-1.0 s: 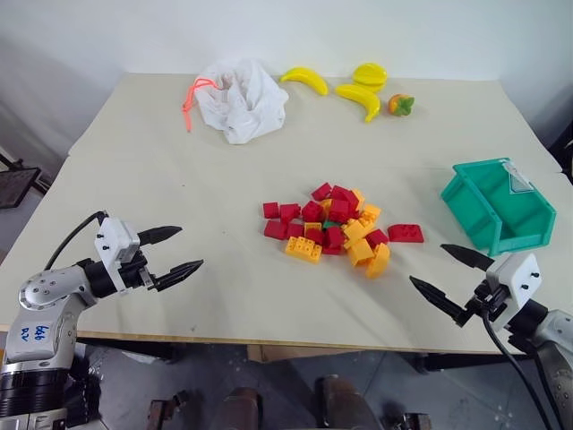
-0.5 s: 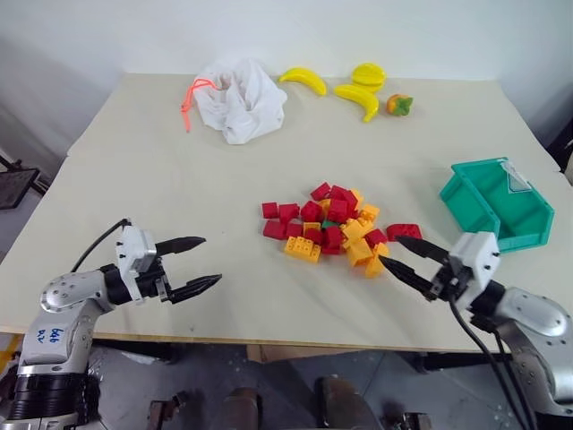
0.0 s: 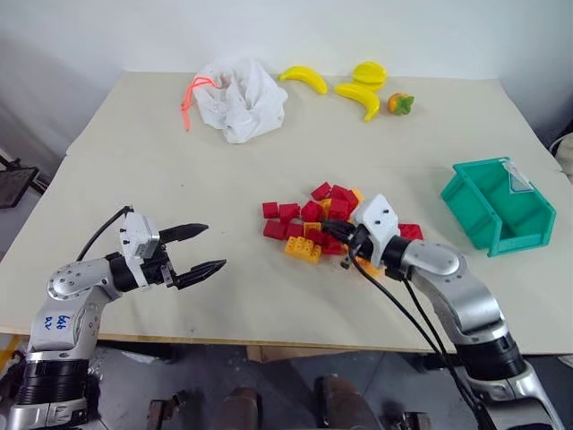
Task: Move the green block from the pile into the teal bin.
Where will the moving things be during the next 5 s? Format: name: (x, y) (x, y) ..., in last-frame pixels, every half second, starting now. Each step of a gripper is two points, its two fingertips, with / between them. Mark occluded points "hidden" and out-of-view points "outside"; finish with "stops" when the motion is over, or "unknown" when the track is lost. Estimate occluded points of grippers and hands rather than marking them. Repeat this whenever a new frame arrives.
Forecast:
green block: (329, 225) (324, 221) (328, 221) (327, 221) (328, 221) (329, 219) (331, 219) (340, 216) (412, 189) (525, 181) hidden
red and yellow block: (354, 199) (366, 172) (370, 172) (369, 171) (371, 172) (372, 168) (373, 169) (374, 170) (378, 171) (376, 170) (374, 170)
long yellow block: hidden (349, 224) (352, 223) (351, 223) (353, 222) (353, 221) (355, 222) stops
curved yellow block: (377, 260) (383, 265) (383, 269) (397, 271) (410, 273) (412, 272) (414, 272) (415, 273) (419, 274) (417, 271) (415, 271)
square yellow block: (360, 253) (368, 254) hidden hidden (400, 254) stops
small red block: (333, 237) (334, 240) (352, 254) (364, 255) (376, 256) stops
left gripper: (209, 227)/(227, 261) (209, 221)/(229, 254) (209, 223)/(228, 254) (204, 226)/(224, 257) (204, 228)/(223, 260) (206, 231)/(226, 262) (205, 235)/(225, 265) (226, 233)/(241, 271) (251, 212)/(266, 252) (256, 197)/(273, 235) (232, 211)/(249, 246)
right gripper: (322, 222)/(321, 228) (357, 194)/(359, 200) (331, 241)/(330, 245) (356, 221)/(344, 241) (355, 195)/(337, 231) (335, 208)/(321, 230) (336, 207)/(321, 231) (347, 203)/(336, 223) (418, 179)/(403, 194) (509, 180)/(501, 186) (493, 172)/(466, 198)

